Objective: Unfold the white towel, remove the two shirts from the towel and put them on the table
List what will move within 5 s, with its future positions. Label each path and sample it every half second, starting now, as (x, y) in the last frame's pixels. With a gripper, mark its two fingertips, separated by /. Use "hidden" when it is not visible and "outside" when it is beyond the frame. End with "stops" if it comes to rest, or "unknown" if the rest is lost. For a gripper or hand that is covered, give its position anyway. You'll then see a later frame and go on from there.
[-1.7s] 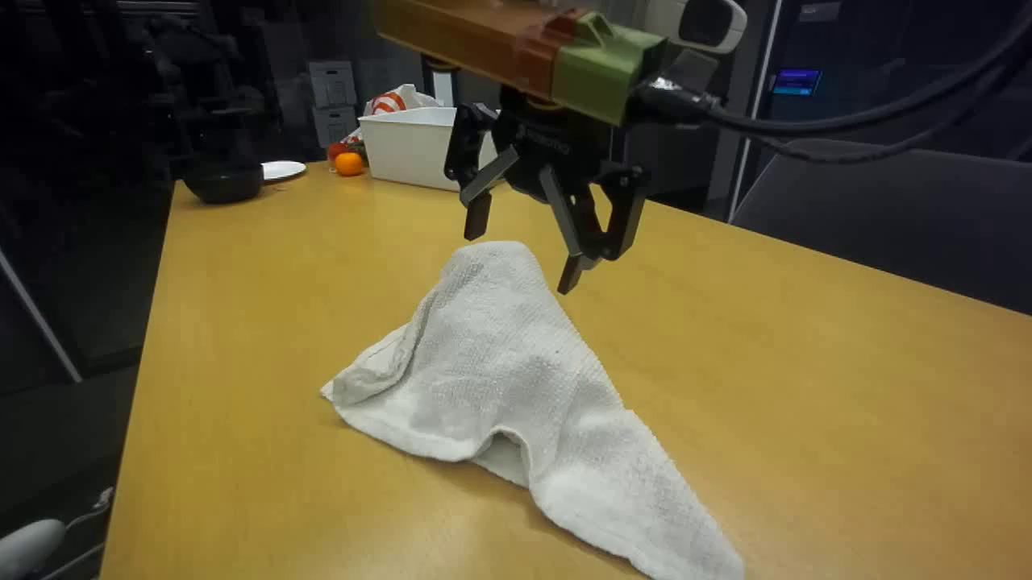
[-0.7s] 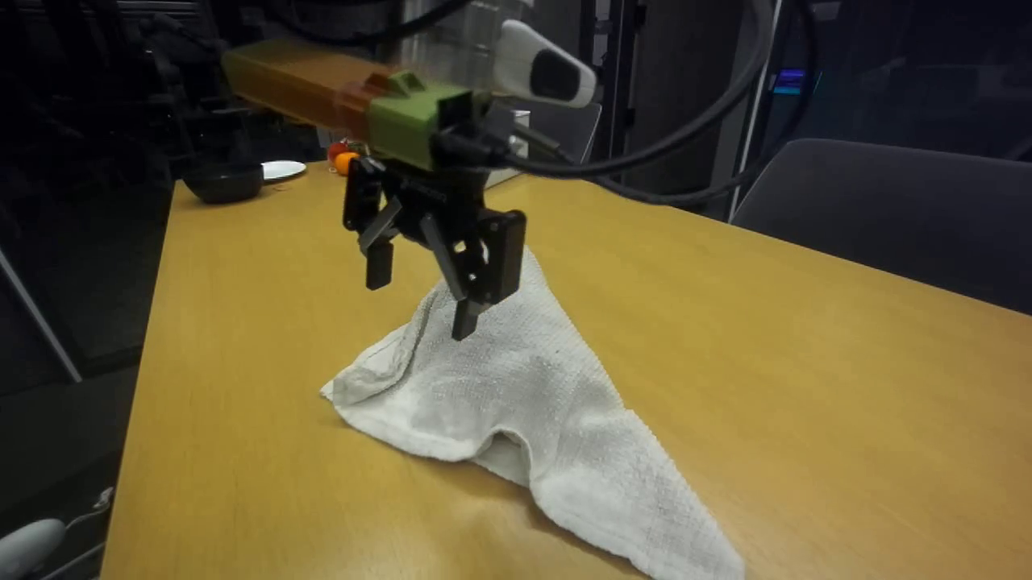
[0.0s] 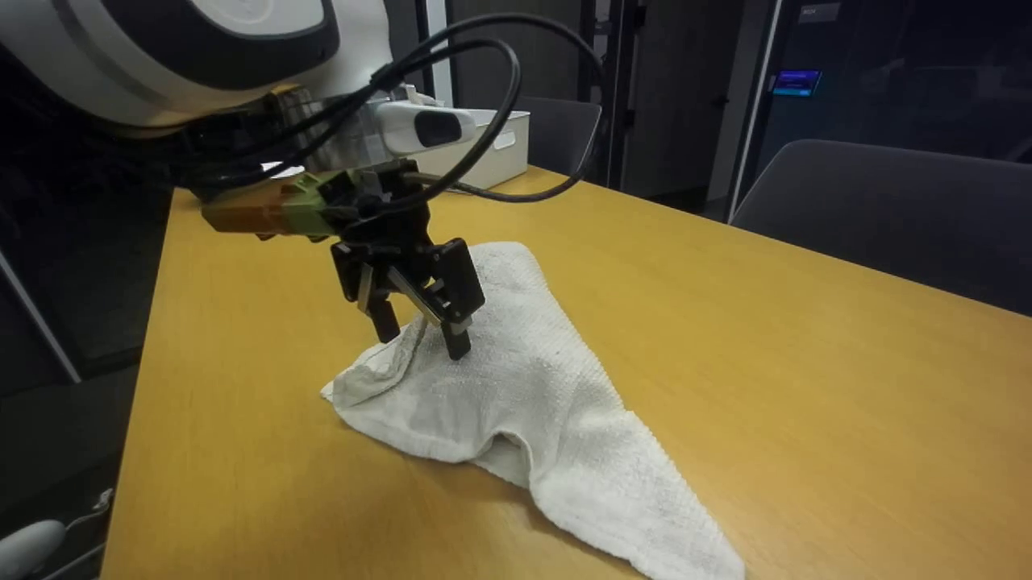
white towel: (519, 403) (519, 403) (517, 405) (513, 405) (531, 402) (551, 389) (529, 398) (498, 410) (492, 403) (486, 405) (483, 407)
pink shirt: hidden hidden hidden hidden hidden (550, 354) (528, 355) (503, 356) (497, 361) stops
gripper: (457, 355)/(392, 339) (438, 399)/(380, 375) (424, 430)/(385, 408) (410, 421)/(402, 416) (423, 400)/(417, 395) (464, 341)/(457, 337) (481, 283)/(473, 281) (489, 294)/(459, 288) (523, 256)/(446, 250) (512, 258)/(428, 255) (475, 279)/(390, 269)

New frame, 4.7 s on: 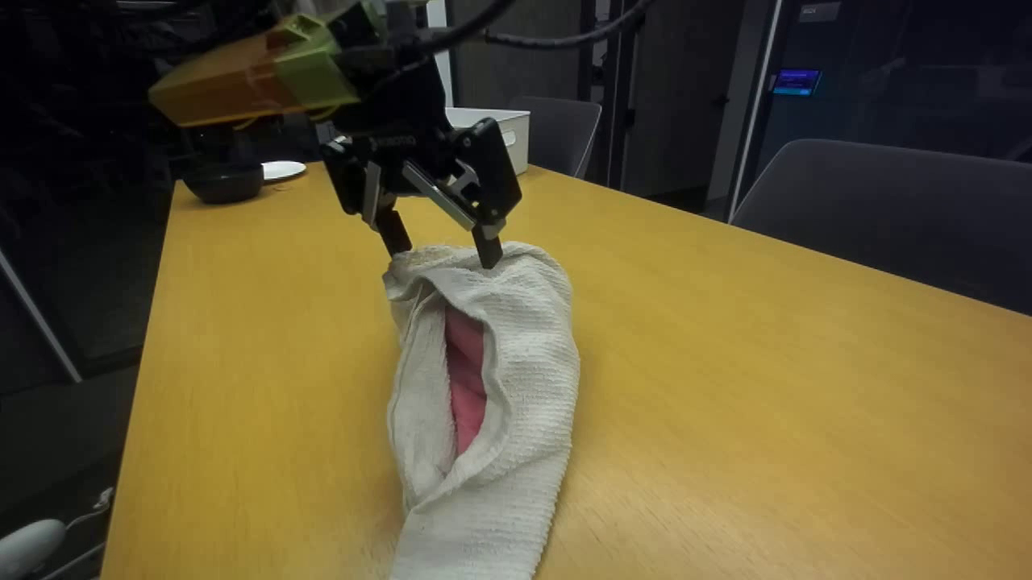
white towel: (484, 406) (483, 408) (481, 410) (480, 411) (480, 411) (477, 413) (469, 417) (461, 422) (471, 429) (494, 438) (518, 447)
pink shirt: (492, 364) (490, 367) (488, 370) (487, 372) (487, 372) (486, 371) (485, 369) (483, 367) (507, 375) (553, 391) (599, 407)
gripper: (491, 264)/(407, 256) (475, 297)/(389, 288) (461, 339)/(393, 334) (445, 336)/(415, 333) (461, 314)/(389, 302) (466, 298)/(397, 287) (449, 300)/(425, 296) (453, 289)/(449, 288) (518, 282)/(514, 284) (599, 293)/(594, 296) (733, 316)/(729, 320)

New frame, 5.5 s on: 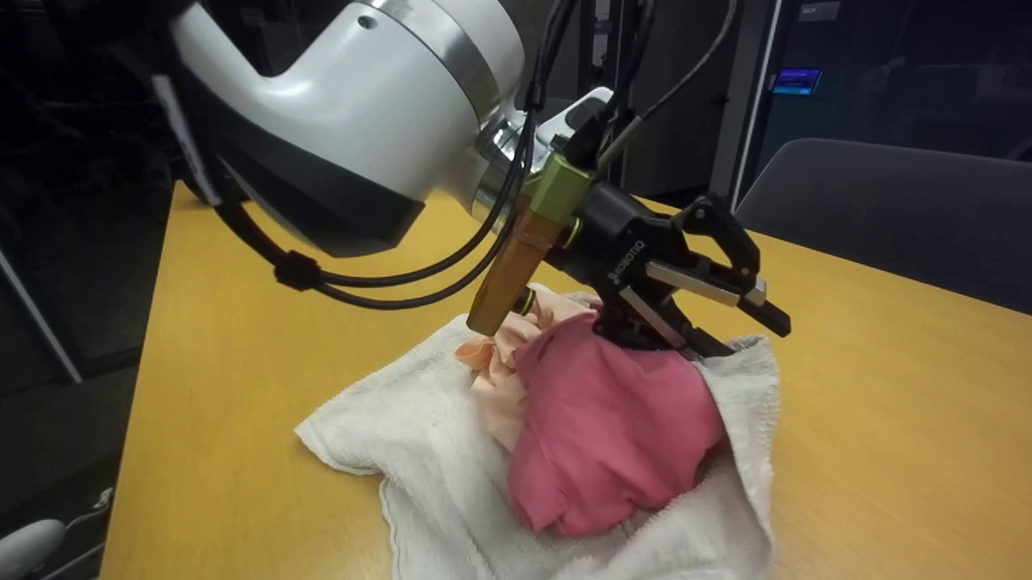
pink shirt: (619, 417) (620, 420) (600, 430) (596, 430) (587, 428) (586, 406) (597, 360) (609, 315) (554, 251) (464, 181) (347, 181)
peach shirt: (539, 387) (539, 387) (539, 390) (539, 390) (537, 390) (539, 392) (547, 397) stops
gripper: (783, 336)/(737, 370) (756, 317)/(661, 358) (670, 476)/(590, 436) (624, 509)/(568, 438) (573, 479)/(528, 406) (572, 469)/(543, 426) (568, 422)/(565, 419) (590, 342)/(588, 340) (540, 195)/(537, 194) (403, 131)/(400, 131) (306, 131)/(304, 131)

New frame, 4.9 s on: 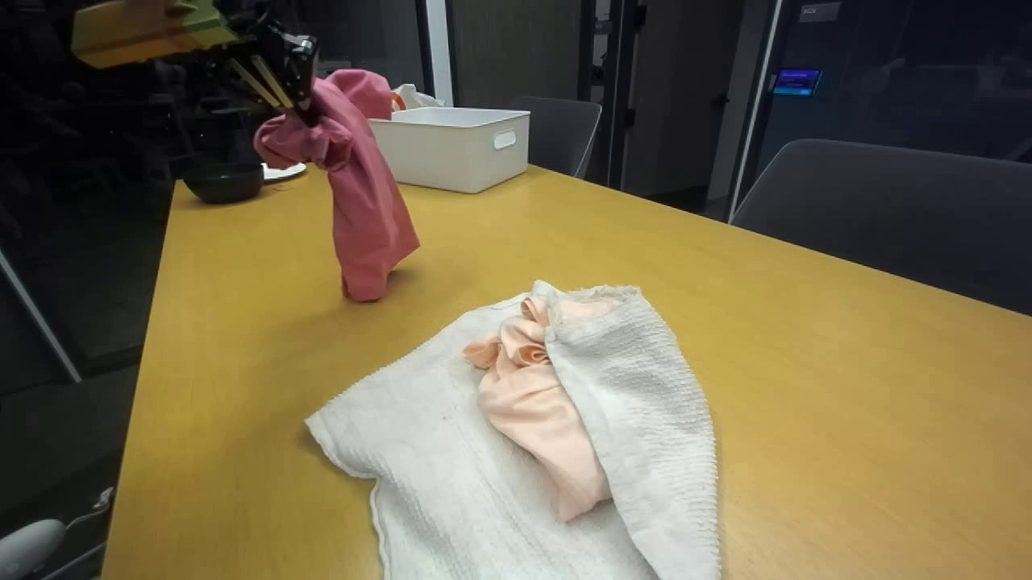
pink shirt: (351, 174) (315, 224) (334, 247) (354, 262) (363, 263) stops
gripper: (316, 123)/(313, 124) (263, 204)/(260, 204) (300, 251)/(293, 253) (350, 240)/(307, 246) (454, 264)/(388, 255) (518, 339)/(457, 308) (534, 410)/(490, 361) (520, 414)/(502, 389) (520, 405)/(514, 395) (541, 341)/(534, 331) (525, 252)/(515, 241)

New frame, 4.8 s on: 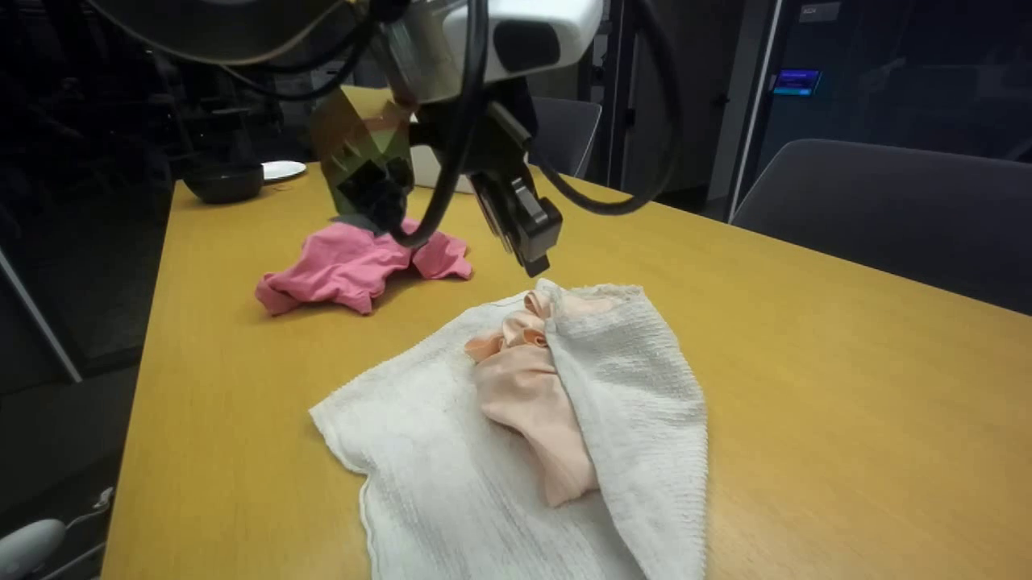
white towel: (521, 443) (521, 443) (521, 443) (525, 443) (544, 447) (554, 445) (556, 439) (532, 425) (522, 423) (513, 422) (505, 420)
peach shirt: (547, 388) (547, 388) (547, 388) (554, 392) (571, 399) (581, 392) (585, 376) (570, 332) (546, 329) (521, 330) (500, 330)
gripper: (539, 275)/(530, 264) (488, 291)/(462, 262) (496, 367)/(450, 313) (540, 385)/(495, 337) (569, 410)/(534, 372) (561, 395)/(551, 385) (571, 354)/(563, 347) (561, 290)/(553, 282) (537, 189)/(528, 181) (495, 151)/(484, 141) (414, 244)/(370, 206)

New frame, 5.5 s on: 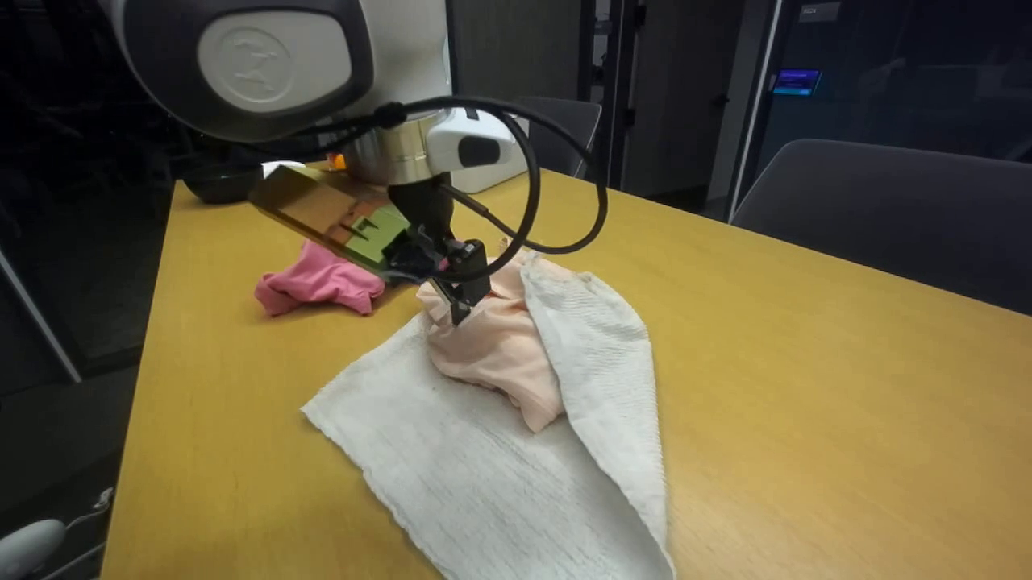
white towel: (505, 420) (505, 420) (506, 420) (507, 420) (515, 414) (522, 408) (532, 400) (564, 336) (528, 325) (447, 378) (408, 392)
peach shirt: (500, 330) (501, 332) (502, 334) (504, 335) (511, 326) (518, 317) (528, 304) (561, 226) (528, 205) (453, 251) (411, 271)
gripper: (458, 318)/(399, 285) (521, 309)/(458, 299) (528, 306)/(468, 306) (522, 348)/(468, 335) (527, 375)/(490, 349) (519, 356)/(509, 348) (539, 309)/(530, 303) (578, 234)/(567, 229) (559, 173)/(547, 170) (453, 232)/(440, 224) (427, 254)/(414, 244)

